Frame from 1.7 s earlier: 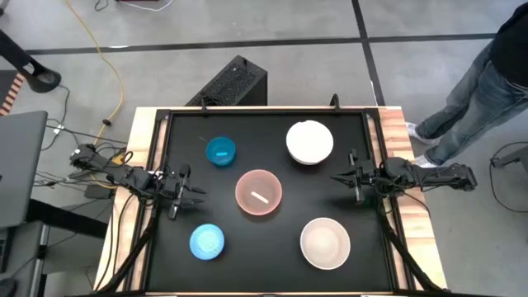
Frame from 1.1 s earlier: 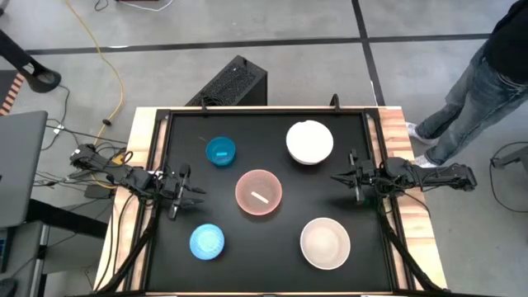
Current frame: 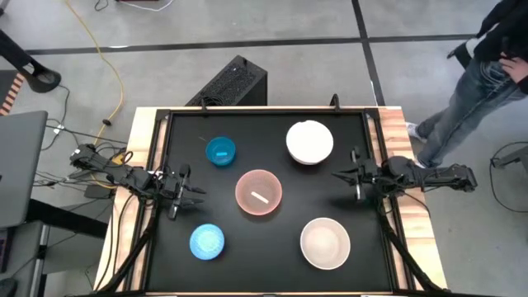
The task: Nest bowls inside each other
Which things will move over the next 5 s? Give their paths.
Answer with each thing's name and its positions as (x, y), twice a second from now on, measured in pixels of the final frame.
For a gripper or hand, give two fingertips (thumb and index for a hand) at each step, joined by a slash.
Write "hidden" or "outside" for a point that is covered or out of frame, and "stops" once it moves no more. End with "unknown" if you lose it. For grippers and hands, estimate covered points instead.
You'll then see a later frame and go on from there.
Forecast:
pink bowl: (258, 192) (258, 192) (258, 192) (258, 192) (258, 192) (259, 191) (262, 185) (280, 159) (302, 137) (309, 135) (310, 139)
right gripper: (332, 172)/(332, 175) (324, 168)/(324, 171) (301, 166)/(301, 172) (269, 165)/(268, 176) (259, 168)/(259, 178) (260, 170)/(260, 174) (262, 162)/(262, 166) (284, 136)/(283, 140) (314, 116)/(312, 120) (324, 117)/(322, 120) (323, 120)/(321, 124)
hand on the right: (512, 58)/(500, 60) (508, 62)/(501, 67) (506, 63)/(501, 70) (505, 63)/(500, 69) (508, 64)/(503, 70) (511, 64)/(507, 70) (511, 62)/(505, 66) (509, 58)/(503, 62) (496, 46)/(491, 53) (486, 40)/(480, 48) (486, 44)/(480, 51)

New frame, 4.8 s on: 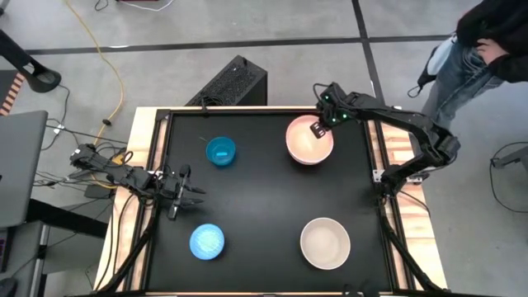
right gripper: (323, 120)/(321, 123) (323, 121)/(320, 125) (326, 116)/(320, 124) (326, 125)/(320, 133) (327, 131)/(321, 139) (327, 129)/(322, 137) (328, 132)/(322, 139) (328, 135)/(323, 143) (326, 149)/(322, 156) (322, 181)/(321, 191) (317, 214)/(320, 225)
hand on the right: (483, 40)/(477, 48) (491, 50)/(486, 56) (500, 57)/(494, 63) (506, 58)/(501, 65) stops

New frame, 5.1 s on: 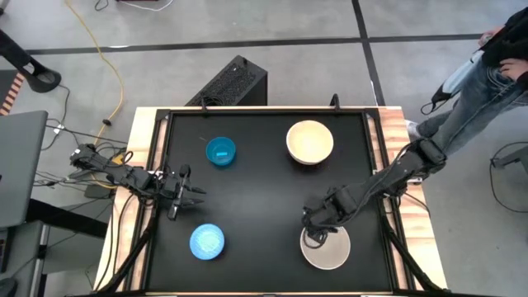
beige bowl: (325, 243) (325, 243) (318, 243) (314, 198) (310, 153) (308, 135) (310, 138) stops
right gripper: (316, 221)/(319, 232) (311, 221)/(314, 227) (307, 220)/(309, 224) (314, 177)/(314, 181) (321, 134)/(320, 137) (323, 117)/(321, 121) (324, 119)/(320, 124) (326, 116)/(321, 123) (306, 120)/(301, 130) (247, 157)/(246, 167) (230, 186)/(230, 196)

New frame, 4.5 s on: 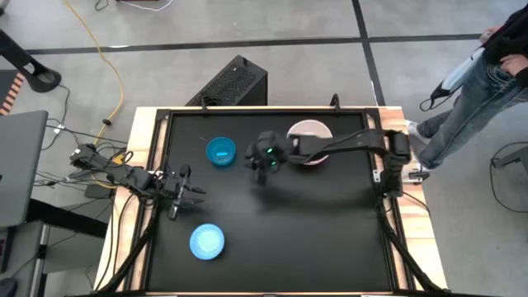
light blue bowl: (207, 242) (207, 242) (207, 242) (207, 242) (207, 242) (207, 242) (206, 242) (211, 237) (228, 223) (265, 176) (293, 148)
right gripper: (247, 157)/(246, 167) (230, 186)/(230, 196) (214, 216)/(213, 225) (207, 234)/(206, 244) (214, 236)/(213, 246) (218, 237)/(217, 246) (218, 239)/(217, 243) (220, 241)/(219, 244) (234, 230)/(234, 234) (269, 186)/(269, 190) (296, 159)/(296, 162)
hand on the left: (485, 36)/(481, 40) (481, 33)/(476, 38) (476, 31)/(470, 35) (471, 34)/(463, 38) (463, 46)/(455, 50) (465, 57)/(455, 61) (480, 66)/(469, 71) (499, 76)/(489, 81) (506, 88)/(489, 97) (490, 91)/(475, 97) (489, 83)/(476, 88)
hand on the right: (505, 56)/(501, 64) (502, 58)/(496, 67) (499, 59)/(492, 71) (498, 65)/(489, 77) (502, 78)/(489, 86) (502, 84)/(483, 91) (495, 81)/(470, 89) (503, 80)/(473, 86) (509, 100)/(488, 106) outside outside

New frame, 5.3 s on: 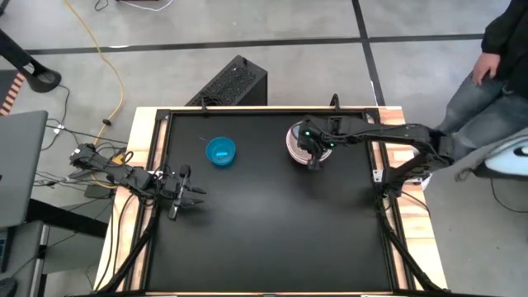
small teal bowl: (220, 151) (220, 151) (220, 151) (220, 151) (220, 151) (220, 151) (220, 151) (222, 151) (229, 147) (279, 127) (305, 129)
right gripper: (310, 148)/(310, 151) (309, 148)/(309, 152) (308, 145)/(307, 154) (293, 146)/(292, 156) (270, 148)/(269, 158) (232, 163)/(231, 174) (215, 158)/(214, 168) (217, 161)/(217, 165) (224, 157)/(224, 161) (272, 137)/(272, 140) (300, 139)/(299, 142)

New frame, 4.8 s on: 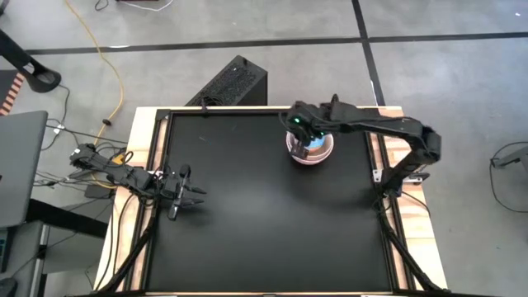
small teal bowl: (303, 125) (308, 134) stops
right gripper: (297, 135)/(296, 139) (304, 144)/(303, 148) (303, 143)/(302, 148) (304, 142)/(301, 150) (304, 140)/(301, 150) (304, 148)/(301, 158) (295, 206)/(295, 215) (308, 192)/(308, 199) (319, 179)/(319, 186) stops

